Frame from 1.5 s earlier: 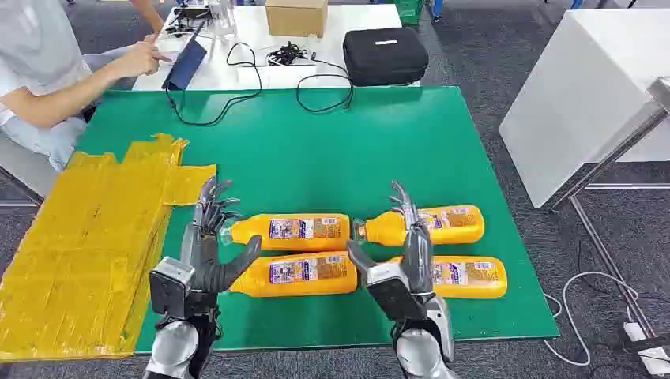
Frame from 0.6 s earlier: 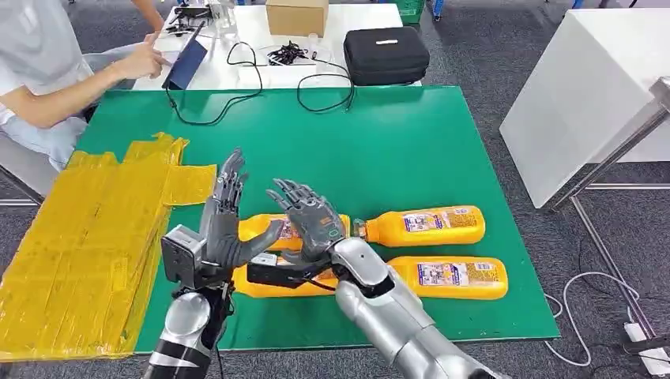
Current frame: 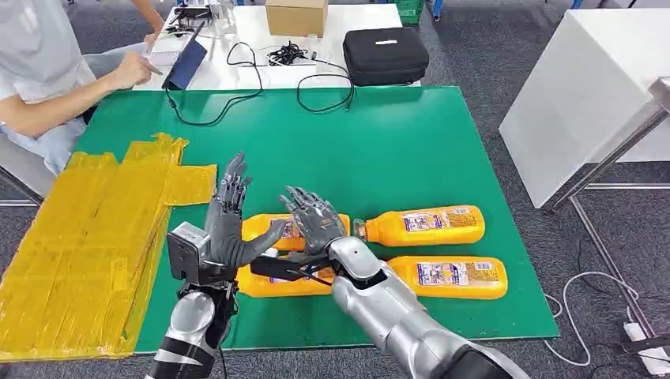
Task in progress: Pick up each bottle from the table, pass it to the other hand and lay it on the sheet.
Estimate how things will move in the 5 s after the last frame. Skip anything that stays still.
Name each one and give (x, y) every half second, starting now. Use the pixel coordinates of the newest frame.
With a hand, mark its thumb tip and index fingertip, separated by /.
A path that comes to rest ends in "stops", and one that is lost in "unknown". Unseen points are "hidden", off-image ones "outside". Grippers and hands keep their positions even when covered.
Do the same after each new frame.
orange detergent bottle: (290, 231) (292, 231) (294, 231) (296, 231) (302, 204) (307, 178) (322, 146) (353, 145) (333, 154) (281, 177) (240, 197)
left robot hand: (281, 223)/(241, 155) (283, 224)/(245, 158) (286, 226)/(248, 162) (289, 227)/(252, 165) (293, 230)/(256, 167) (296, 233)/(260, 168) (300, 233)/(265, 168) (298, 222)/(275, 161) (281, 203)/(266, 151) (262, 193)/(245, 146) (249, 197)/(233, 148)
right robot hand: (283, 254)/(282, 198) (295, 253)/(294, 202) (307, 252)/(307, 206) (319, 251)/(319, 210) (327, 233)/(332, 190) (334, 215)/(345, 169) (350, 196)/(370, 148) (361, 200)/(392, 160) (347, 207)/(375, 165) (311, 228)/(329, 179) (280, 247)/(291, 192)
human hand on the right: (147, 40)/(156, 42) (147, 39)/(156, 40) (147, 38)/(157, 39) (148, 38)/(157, 38) (148, 38)/(157, 38) (148, 38)/(156, 38) (148, 38)/(156, 39) (130, 47)/(146, 48) (115, 62)/(137, 50) (113, 70)/(130, 63) (113, 64)/(127, 62)

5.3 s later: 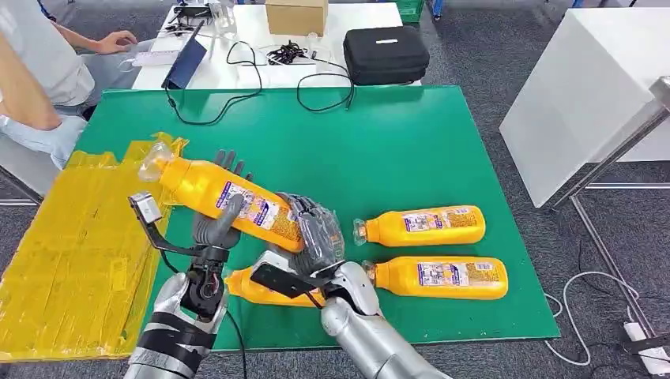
orange detergent bottle: (226, 200) (223, 196) (219, 192) (216, 187) (200, 156) (137, 170) (108, 213) (109, 219) (113, 206) (113, 194) (115, 187)
left robot hand: (239, 198)/(222, 152) (242, 196)/(215, 155) (244, 194)/(208, 159) (247, 193)/(201, 162) (218, 174)/(185, 132) (170, 180)/(149, 141) (149, 219)/(130, 186) (154, 222)/(131, 181) (162, 204)/(137, 165) (172, 186)/(130, 141) (181, 185)/(125, 125)
right robot hand: (270, 249)/(280, 195) (269, 254)/(285, 191) (267, 260)/(291, 188) (266, 265)/(296, 184) (310, 265)/(326, 179) (316, 260)/(349, 175) (315, 255)/(353, 175) (310, 262)/(338, 184) (303, 271)/(325, 194) (293, 298)/(301, 225) (286, 318)/(280, 252)
human hand on the left: outside outside outside outside (50, 10)/(58, 3) (35, 14)/(40, 5) (122, 42)/(129, 43) (143, 51)/(151, 57) (142, 52)/(150, 60) (140, 51)/(147, 58) (136, 64)/(142, 73)
human hand on the right: (125, 48)/(137, 41) (125, 48)/(137, 41) (126, 48)/(138, 41) (127, 48)/(138, 41) (127, 51)/(139, 43) (62, 26)/(71, 27) outside outside outside outside outside

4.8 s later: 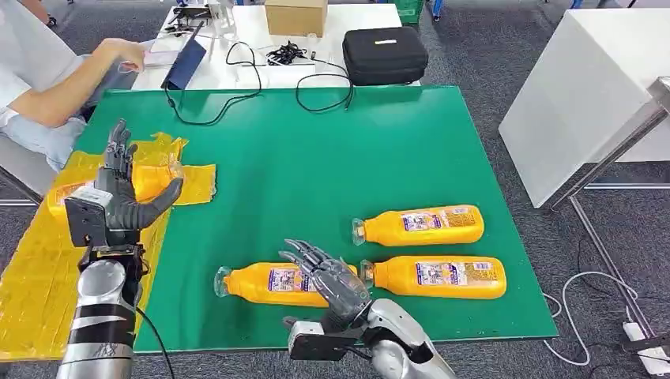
orange detergent bottle: (114, 191) (117, 182) (121, 174) (130, 157) (162, 107) (187, 65) stops
orange detergent bottle: (291, 285) (287, 281) (282, 277) (279, 273) (280, 267) (286, 256) (307, 227) (319, 212) (323, 208) (319, 207) (309, 208)
left robot hand: (179, 182)/(121, 122) (185, 189)/(129, 129) (191, 196)/(137, 135) (196, 201)/(144, 141) (199, 203)/(147, 143) (203, 205)/(152, 146) (214, 208)/(166, 150) (244, 227)/(220, 166) (272, 254)/(264, 180) (278, 264)/(273, 189) (264, 253)/(260, 195)
right robot hand: (286, 320)/(281, 252) (287, 315)/(279, 250) (289, 309)/(277, 249) (290, 303)/(276, 247) (291, 293)/(277, 245) (295, 280)/(284, 239) (308, 254)/(313, 213) (323, 244)/(340, 202) (329, 241)/(349, 199) (325, 242)/(345, 198) (313, 244)/(333, 199)
human hand on the left: (137, 50)/(144, 57) (133, 85)/(138, 97) (129, 120)/(132, 138) (132, 140)/(134, 161) (163, 102)/(170, 112) (179, 63)/(188, 66) (130, 23)/(136, 28) (144, 45)/(154, 49) (146, 50)/(155, 55) (143, 48)/(154, 51) (138, 39)/(151, 41)
human hand on the right: outside outside outside (65, 30)/(77, 28) (106, 42)/(117, 42) (139, 50)/(149, 53) (137, 46)/(148, 48) stops

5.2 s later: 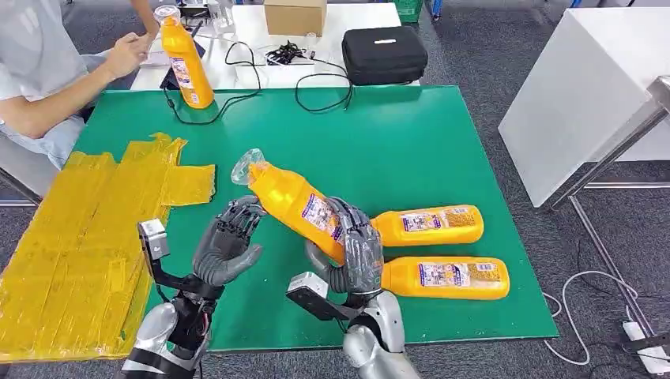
orange detergent bottle: (305, 208) (294, 215) (284, 222) (273, 230) (262, 240) (250, 249) (250, 249) (252, 249) (254, 248) (215, 221) (139, 184)
left robot hand: (259, 249)/(254, 198) (257, 247)/(250, 195) (255, 245)/(246, 192) (251, 243)/(240, 193) (244, 241)/(232, 200) (237, 239)/(224, 207) (240, 237)/(224, 207) (244, 235)/(227, 206) (249, 233)/(229, 205) (213, 205)/(181, 184) (171, 174)/(122, 155)
right robot hand: (309, 245)/(329, 200) (302, 251)/(318, 205) (294, 257)/(307, 210) (286, 264)/(294, 217) (275, 273)/(280, 226) (265, 282)/(265, 236) (265, 281)/(266, 235) (264, 284)/(265, 228) (263, 288)/(264, 222) (267, 273)/(280, 206) (295, 247)/(335, 181)
human hand on the left: (136, 36)/(150, 38) (133, 35)/(145, 39) (130, 34)/(140, 41) (128, 35)/(136, 42) (124, 38)/(132, 44) (121, 41)/(129, 45) (121, 39)/(130, 44) (126, 41)/(137, 47) (131, 44)/(143, 50) (141, 48)/(152, 58) (147, 52)/(159, 60)

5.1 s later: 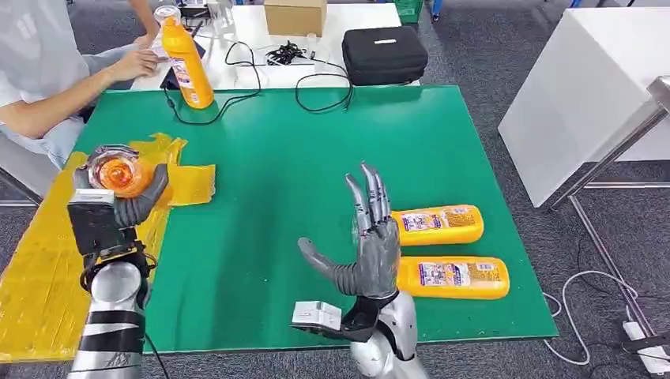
orange detergent bottle: (122, 176) (140, 208) (124, 230) (108, 252) (109, 251) (110, 250) (111, 250) (119, 219) (140, 140) (152, 92) (152, 92)
left robot hand: (162, 168)/(110, 149) (195, 218)/(177, 176) (185, 233)/(161, 189) (175, 249)/(146, 203) (187, 234)/(139, 186) (199, 219)/(133, 169) (208, 217)/(141, 164) (213, 219)/(150, 164) (215, 220)/(152, 167) stops
right robot hand: (301, 242)/(348, 176) (350, 231)/(417, 172) (363, 234)/(430, 175) (376, 237)/(444, 179) (377, 239)/(434, 180) (378, 242)/(424, 182) (386, 227)/(412, 168) (396, 217)/(407, 161) (406, 222)/(411, 170) (419, 230)/(423, 178) (425, 238)/(429, 186)
human hand on the left: (148, 52)/(160, 60) (146, 52)/(156, 60) (143, 53)/(153, 60) (140, 53)/(150, 61) (141, 54)/(152, 63) (141, 54)/(154, 65) (123, 148)/(118, 163) (117, 196)/(105, 214) (137, 137)/(141, 156) (143, 98)/(158, 122) (136, 74)/(149, 85)

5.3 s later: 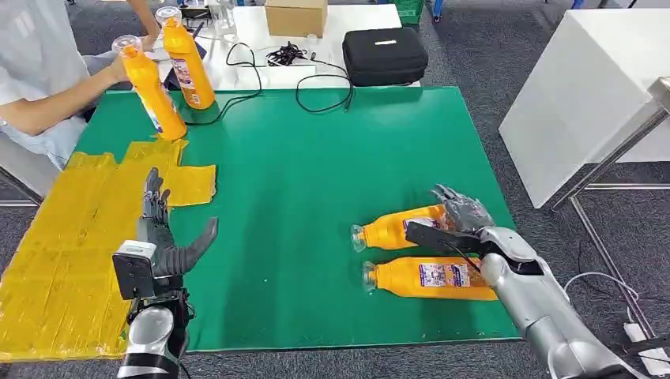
orange detergent bottle: (419, 226) (415, 225) (419, 204) (425, 179) (420, 159) (370, 166) (312, 184) (266, 206) (235, 224) (222, 229) (218, 228)
left robot hand: (215, 220)/(154, 171) (216, 218)/(157, 169) (224, 219)/(169, 169) (234, 221)/(183, 169) (249, 225)/(205, 168) (284, 236)/(253, 167) (290, 232)/(254, 167) (285, 232)/(252, 166) (267, 241)/(254, 179) (254, 243)/(246, 196) (247, 240)/(234, 205)
right robot hand: (429, 243)/(432, 191) (423, 244)/(423, 194) (426, 231)/(432, 181) (432, 216)/(446, 164) (425, 203)/(447, 152) (367, 202)/(395, 160) (317, 222)/(338, 178) (281, 246)/(290, 195) (260, 264)/(261, 209) (252, 271)/(252, 212) (249, 274)/(248, 210)
human hand on the left: (131, 60)/(143, 63) (132, 60)/(144, 63) (132, 60)/(144, 63) (132, 60)/(144, 63) (132, 60)/(145, 63) (134, 60)/(147, 63) (137, 58)/(153, 60) (139, 58)/(157, 58) (139, 58)/(157, 58) (136, 56)/(152, 57) (132, 54)/(146, 55)

